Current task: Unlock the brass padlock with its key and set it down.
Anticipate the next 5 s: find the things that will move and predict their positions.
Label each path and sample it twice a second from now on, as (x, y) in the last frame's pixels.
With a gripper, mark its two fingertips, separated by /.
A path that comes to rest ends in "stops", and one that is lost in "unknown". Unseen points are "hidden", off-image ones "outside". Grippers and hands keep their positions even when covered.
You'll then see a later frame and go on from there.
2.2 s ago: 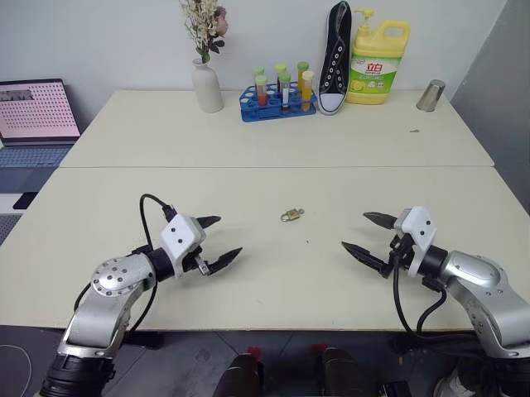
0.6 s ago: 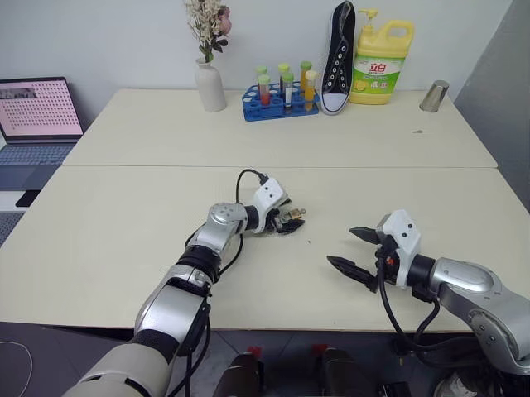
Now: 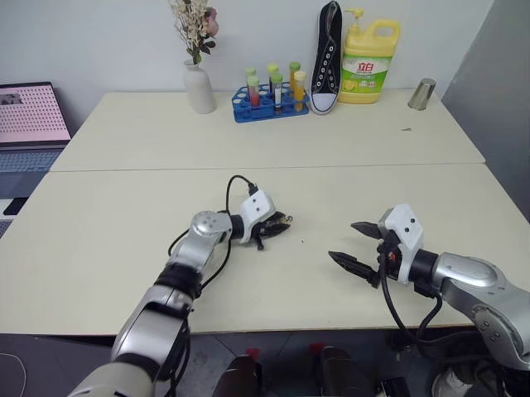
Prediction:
brass padlock: (279, 221) (292, 241) (294, 242) (296, 243) (296, 246) (297, 248) stops
small padlock key: (289, 218) (308, 240) (310, 242) (311, 244) (312, 247) (312, 250) (313, 252) (316, 253) hidden hidden hidden
left gripper: (286, 215)/(291, 225) (306, 232)/(304, 247) (308, 233)/(306, 247) (310, 234)/(308, 248) (310, 237)/(308, 250) (311, 239)/(307, 252) (312, 242)/(308, 255) (314, 244)/(310, 257) (314, 243)/(309, 257) (312, 243)/(307, 261) (285, 219)/(285, 231)
right gripper: (350, 224)/(328, 251) (333, 231)/(318, 259) (320, 236)/(314, 252) (309, 241)/(309, 246) (308, 244)/(308, 249) (309, 247)/(308, 252) (311, 245)/(307, 256) (312, 237)/(305, 260) (301, 245)/(300, 256) stops

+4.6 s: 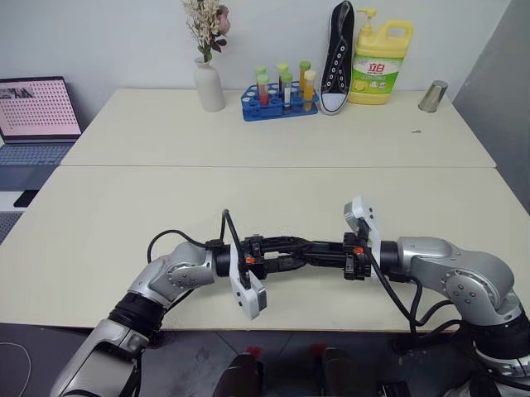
left gripper: (311, 243)/(306, 261) (281, 216)/(282, 226) (286, 224)/(286, 229) (298, 250)/(298, 253) (298, 257)/(296, 259) (298, 254)/(297, 257) (291, 242)/(291, 245) (292, 248)/(291, 250) (300, 257)/(299, 260) (296, 255)/(295, 258) (280, 246)/(281, 264)

